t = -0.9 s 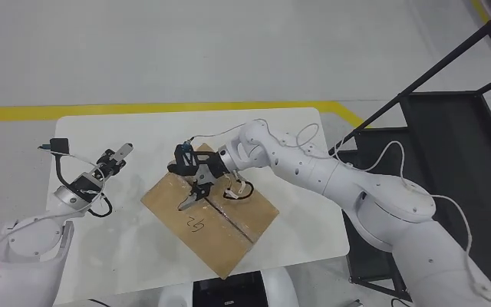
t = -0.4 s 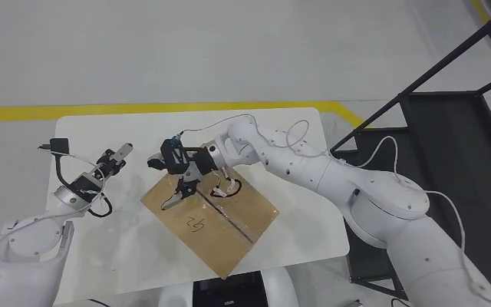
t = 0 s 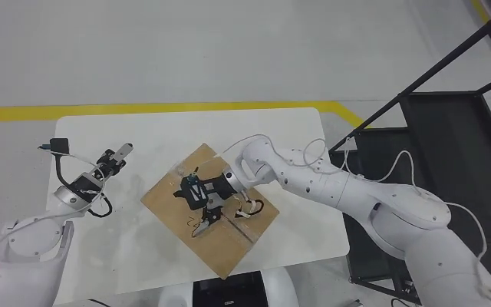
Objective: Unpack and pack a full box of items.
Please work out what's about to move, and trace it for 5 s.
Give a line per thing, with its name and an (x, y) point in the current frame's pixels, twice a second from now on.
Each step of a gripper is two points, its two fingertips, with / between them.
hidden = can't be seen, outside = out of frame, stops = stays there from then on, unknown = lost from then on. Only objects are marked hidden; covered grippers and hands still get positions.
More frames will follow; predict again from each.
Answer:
robot's left gripper: (122, 152)/(130, 146) (122, 152)/(130, 146) (122, 152)/(130, 146) (122, 152)/(130, 146) (122, 152)/(130, 146) (131, 148)/(137, 147) (140, 149)/(146, 149) (147, 153)/(157, 159) (187, 178)/(197, 194) (174, 151)/(189, 157) (181, 158)/(195, 171)
robot's right gripper: (196, 239)/(176, 192) (197, 226)/(181, 180) (185, 213)/(173, 169) (170, 203)/(161, 158) (167, 200)/(152, 152) (180, 216)/(156, 162) (228, 204)/(214, 156) (285, 200)/(278, 150) stops

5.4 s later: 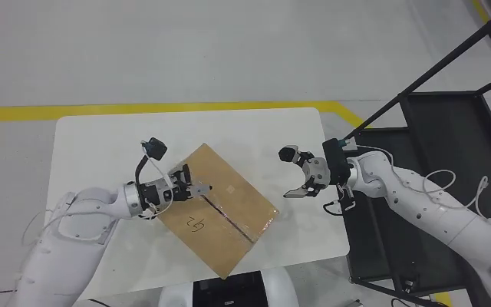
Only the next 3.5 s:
robot's left gripper: (194, 172)/(210, 189) (174, 154)/(192, 164) (166, 143)/(181, 146) (159, 140)/(171, 146) (174, 146)/(187, 144) (177, 162)/(191, 161) (159, 142)/(170, 137) (134, 128)/(137, 121)

